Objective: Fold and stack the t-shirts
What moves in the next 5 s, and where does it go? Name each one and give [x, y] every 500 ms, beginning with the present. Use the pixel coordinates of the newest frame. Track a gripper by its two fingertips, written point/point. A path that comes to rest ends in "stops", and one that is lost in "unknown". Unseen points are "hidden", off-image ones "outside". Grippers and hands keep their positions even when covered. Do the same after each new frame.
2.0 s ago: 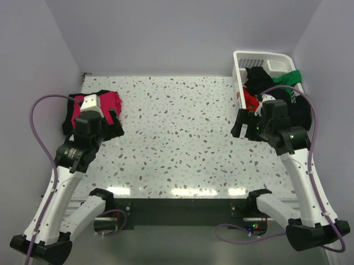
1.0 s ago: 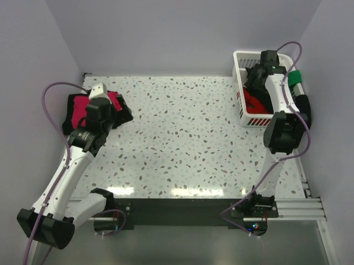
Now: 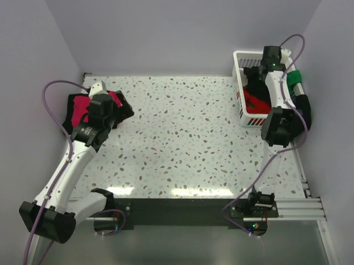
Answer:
black t-shirt: [278, 100] [266, 77] [229, 70] [186, 120] [177, 153] [177, 153] [178, 153] [180, 138] [184, 120] [180, 126] [181, 129]
robot's left gripper: [112, 115]/[131, 107] [112, 126]/[130, 117] [111, 128]/[130, 120] [110, 133]/[129, 125] [125, 161]/[141, 156] [135, 174]/[150, 170] [145, 176]/[153, 173] [151, 160]/[151, 160] [128, 92]/[128, 92] [134, 126]/[134, 126] [148, 145]/[148, 145]
robot's right gripper: [270, 80]/[271, 80] [289, 42]/[289, 42] [255, 19]/[255, 19] [208, 96]/[226, 100] [204, 139]/[220, 141] [195, 166]/[211, 166] [193, 166]/[207, 167] [197, 158]/[198, 158] [203, 89]/[204, 89] [192, 100]/[193, 100] [193, 100]/[194, 100]

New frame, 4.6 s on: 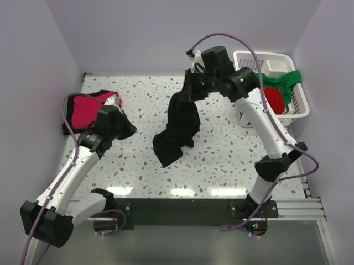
black t-shirt: [178, 128] [182, 129] [192, 131] [196, 131] [195, 131] [186, 138] [180, 139] [175, 135] [173, 134] [161, 123] [170, 131]
robot's left gripper: [136, 129]/[136, 129] [148, 153]/[148, 153] [155, 165]/[165, 165] [161, 158]/[169, 158] [157, 154]/[157, 154] [140, 149]/[140, 149] [131, 146]/[131, 146] [120, 114]/[120, 114] [120, 114]/[120, 114] [112, 102]/[112, 102] [98, 101]/[98, 101]
robot's right gripper: [179, 99]/[180, 99] [206, 109]/[214, 110] [201, 128]/[217, 130] [200, 131]/[216, 134] [192, 137]/[207, 138] [169, 139]/[183, 137] [181, 148]/[181, 148] [199, 131]/[202, 130] [191, 150]/[205, 149] [197, 128]/[198, 128] [233, 118]/[235, 119]

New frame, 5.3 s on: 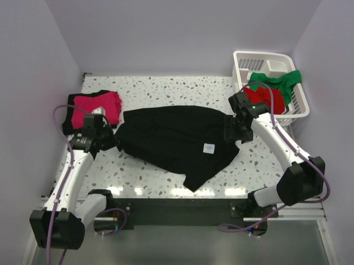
black t-shirt: [180, 140] [180, 140] [180, 140] [180, 141] [180, 141] [183, 121] [178, 95] [184, 104] [183, 132] [178, 97] [183, 87]
robot's left gripper: [118, 141]/[118, 141] [121, 145]/[121, 145] [122, 147]/[122, 147] [122, 148]/[122, 148] [125, 152]/[125, 152] [124, 117]/[124, 117] [101, 57]/[101, 57] [67, 56]/[67, 56] [118, 73]/[118, 73] [112, 74]/[112, 74] [68, 74]/[68, 74]
robot's right gripper: [227, 142]/[240, 142] [185, 164]/[195, 160] [183, 175]/[190, 172] [191, 173]/[192, 173] [204, 162]/[205, 162] [223, 116]/[224, 116] [250, 64]/[251, 64] [316, 41]/[316, 41] [236, 42]/[236, 42] [244, 34]/[244, 34] [307, 13]/[308, 13]

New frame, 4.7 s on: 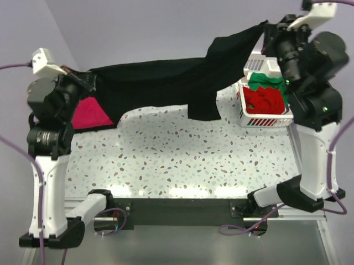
black t-shirt: [175, 79] [191, 94] [189, 131] [182, 144] [182, 144] [182, 143] [181, 137] [181, 125] stops
robot's left gripper: [94, 72]/[94, 72] [59, 73]/[59, 73] [109, 87]/[120, 80] [115, 102]/[130, 93] [131, 132]/[147, 125] [136, 135]/[151, 129] [140, 122]/[155, 116] [142, 110]/[157, 105] [119, 111]/[137, 105] [103, 150]/[113, 142] [107, 156]/[113, 151]
robot's right gripper: [269, 22]/[269, 22] [320, 8]/[320, 8] [233, 28]/[234, 28] [210, 72]/[229, 71] [204, 111]/[221, 110] [206, 132]/[223, 132] [202, 131]/[218, 132] [201, 120]/[218, 122] [196, 114]/[212, 116] [193, 112]/[209, 114] [195, 119]/[212, 121]

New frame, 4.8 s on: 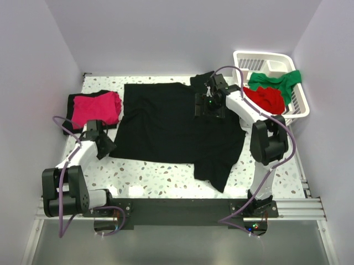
black t-shirt: [181, 125] [181, 125] [181, 125] [181, 125] [181, 125] [181, 125] [181, 126] [181, 133] [180, 136] [180, 131] [180, 125]
robot's left gripper: [105, 155]/[113, 149] [110, 153]/[111, 152] [113, 153]/[113, 153] [114, 152]/[114, 152] [114, 152]/[114, 152] [113, 153]/[113, 153] [111, 150]/[111, 150] [105, 156]/[105, 156] [105, 162]/[105, 162] [107, 148]/[107, 148] [108, 136]/[108, 136]
robot's right gripper: [194, 118]/[211, 120] [196, 119]/[213, 120] [202, 153]/[217, 153] [219, 181]/[230, 182] [216, 188]/[225, 189] [221, 190]/[222, 190] [221, 192]/[221, 192] [226, 196]/[227, 196] [226, 188]/[226, 188] [218, 156]/[218, 156] [216, 129]/[216, 129]

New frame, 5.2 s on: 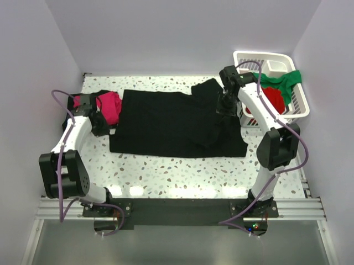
robot's left gripper: [109, 133]/[109, 133] [109, 128]/[109, 128] [104, 124]/[114, 119] [111, 121]/[124, 115] [122, 141]/[134, 133] [121, 144]/[133, 135] [120, 146]/[132, 137] [117, 149]/[130, 140] [115, 152]/[128, 143] [108, 159]/[122, 148] [107, 160]/[121, 149]
robot's right gripper: [219, 121]/[219, 121] [220, 119]/[220, 119] [214, 107]/[216, 108] [211, 108]/[225, 114] [222, 133]/[236, 136] [233, 140]/[247, 142] [236, 139]/[248, 141] [235, 142]/[247, 144] [236, 145]/[248, 147] [231, 148]/[243, 150] [227, 156]/[239, 157]

